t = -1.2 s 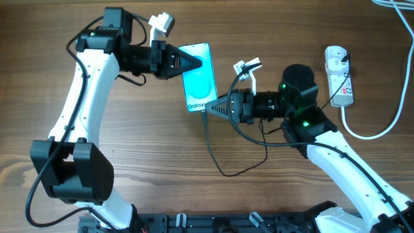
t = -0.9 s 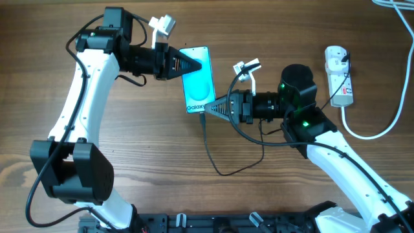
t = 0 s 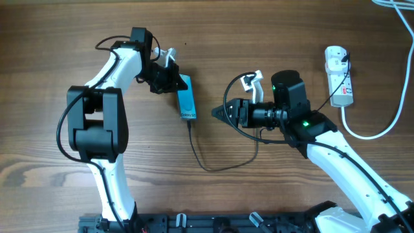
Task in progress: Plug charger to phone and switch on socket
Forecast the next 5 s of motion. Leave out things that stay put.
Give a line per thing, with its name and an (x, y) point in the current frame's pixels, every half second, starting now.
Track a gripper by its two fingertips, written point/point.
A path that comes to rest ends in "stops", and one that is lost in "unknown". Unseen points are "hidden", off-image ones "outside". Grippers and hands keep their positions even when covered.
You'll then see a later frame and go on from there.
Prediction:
phone with turquoise screen: (186, 97) (188, 102) stops
robot's left gripper: (186, 88)/(187, 88) (190, 95)/(191, 95) (183, 98)/(192, 95) (161, 99)/(170, 96) (123, 55)/(158, 47) stops
robot's right gripper: (213, 113)/(224, 114) (214, 113)/(225, 114) (214, 113)/(225, 114) (218, 117)/(230, 118) (301, 67)/(301, 67) (381, 64)/(381, 64) (361, 75)/(361, 75) (358, 71)/(358, 71) (351, 74)/(351, 74) (347, 74)/(347, 75) (391, 52)/(391, 52)

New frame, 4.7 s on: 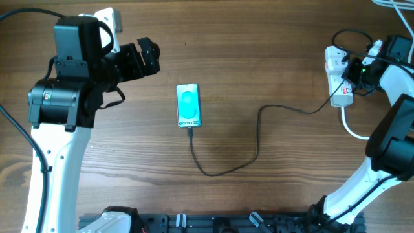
robot's left gripper: (122, 57)/(158, 49) (122, 57)/(158, 49) (122, 57)/(158, 49) (122, 57)/(158, 49) (122, 57)/(158, 49) (122, 57)/(158, 49) (122, 57)/(158, 49) (120, 59)/(156, 51) (110, 100)/(143, 96) (116, 125)/(146, 122) (115, 125)/(146, 122)
robot's right gripper: (348, 76)/(348, 76) (393, 48)/(395, 48) (344, 99)/(384, 107) (331, 106)/(374, 107) (304, 110)/(346, 100) (290, 122)/(326, 112) (288, 124)/(323, 115) stops

